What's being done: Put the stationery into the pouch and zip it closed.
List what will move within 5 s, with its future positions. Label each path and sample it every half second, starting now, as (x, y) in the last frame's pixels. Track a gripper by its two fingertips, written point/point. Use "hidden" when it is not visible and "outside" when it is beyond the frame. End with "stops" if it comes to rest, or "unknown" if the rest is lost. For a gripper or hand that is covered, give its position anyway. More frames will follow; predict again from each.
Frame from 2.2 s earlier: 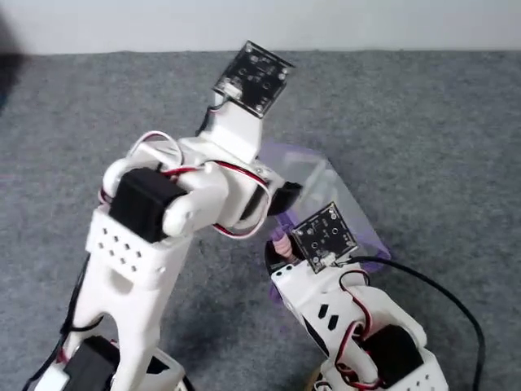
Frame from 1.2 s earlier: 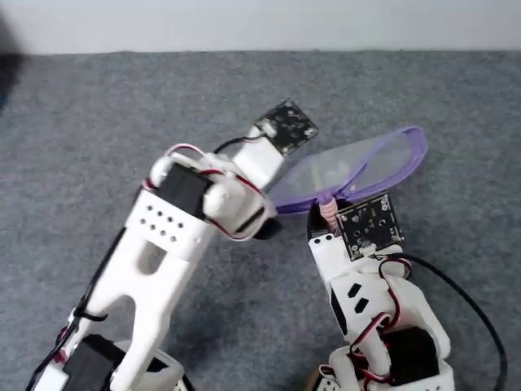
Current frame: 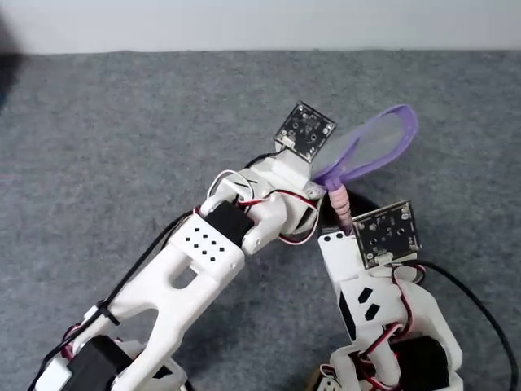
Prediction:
translucent pouch with purple trim: (345, 163) (332, 160) (312, 178) (291, 196) (276, 214) (273, 226) (270, 232) (260, 228) (248, 219) (237, 210) (235, 208)
left gripper: (298, 181)/(322, 201) (306, 184)/(311, 187) (296, 191)/(302, 194) (286, 198)/(293, 201) (277, 201)/(285, 205) (272, 199)/(292, 211) (268, 196)/(294, 209) (260, 189)/(282, 197) (249, 178)/(266, 184) (239, 168)/(251, 171) (237, 167)/(247, 170)
right gripper: (326, 191)/(333, 189) (326, 190)/(332, 187) (348, 164)/(355, 162) (370, 138)/(377, 137) (381, 124)/(388, 123) (355, 124)/(363, 122) (330, 136)/(338, 133) (322, 156)/(335, 148) (316, 178)/(339, 161) (311, 199)/(342, 174) (294, 203)/(328, 177)

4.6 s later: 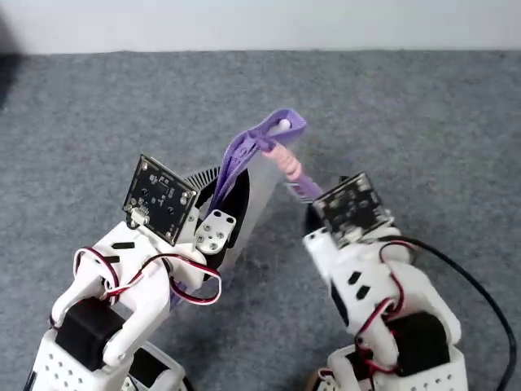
translucent pouch with purple trim: (234, 208) (235, 208) (236, 208) (237, 208) (238, 210) (233, 215) (225, 224) (233, 233) (261, 240) stops
left gripper: (237, 165)/(247, 169) (237, 167)/(247, 170) (238, 169)/(247, 172) (239, 170)/(248, 173) (240, 171)/(250, 174) (240, 171)/(249, 175) (237, 171)/(247, 176) (233, 171)/(250, 179) (225, 172)/(256, 188) (220, 181)/(254, 197) (241, 192)/(271, 211)
right gripper: (309, 204)/(343, 177) (291, 203)/(325, 177) (272, 203)/(307, 177) (277, 180)/(303, 160) (296, 141)/(309, 133) (311, 120)/(318, 117) (322, 112)/(330, 109) (316, 112)/(324, 108) (289, 122)/(296, 116) (280, 125)/(287, 120) (280, 125)/(287, 120)

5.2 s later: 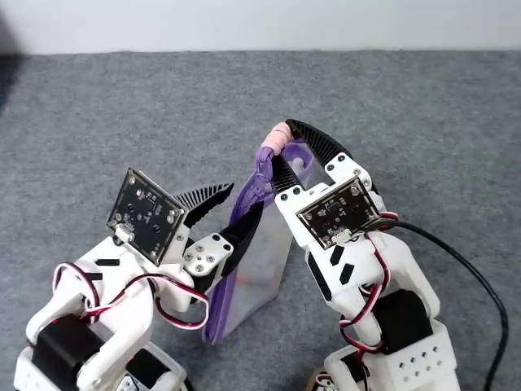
translucent pouch with purple trim: (257, 243) (256, 239) (253, 233) (254, 232) (256, 236) (257, 239) (285, 218) (282, 227) (282, 232) stops
left gripper: (234, 183)/(264, 201) (244, 189)/(261, 200) (247, 190)/(259, 197) (249, 191)/(260, 198) (250, 193)/(261, 201) (251, 195)/(261, 203) (186, 170)/(226, 186) (134, 183)/(175, 190) (118, 209)/(141, 209) (142, 222)/(152, 221) (159, 236)/(163, 236)
right gripper: (280, 125)/(287, 120) (281, 125)/(288, 119) (302, 128)/(311, 123) (338, 142)/(347, 137) (356, 151)/(365, 148) (371, 160)/(379, 156) (381, 174)/(388, 173) (383, 196)/(390, 195) (373, 214)/(388, 211) (360, 234)/(368, 233) (347, 263)/(353, 261)

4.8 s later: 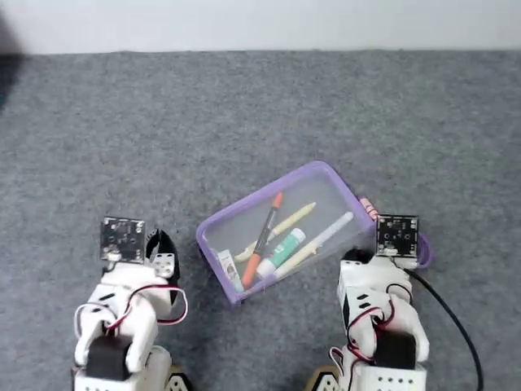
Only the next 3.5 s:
left gripper: (156, 230)/(161, 230) (162, 246)/(167, 244) (141, 266)/(147, 265) stops
right gripper: (351, 250)/(357, 248) (342, 282)/(348, 280) stops

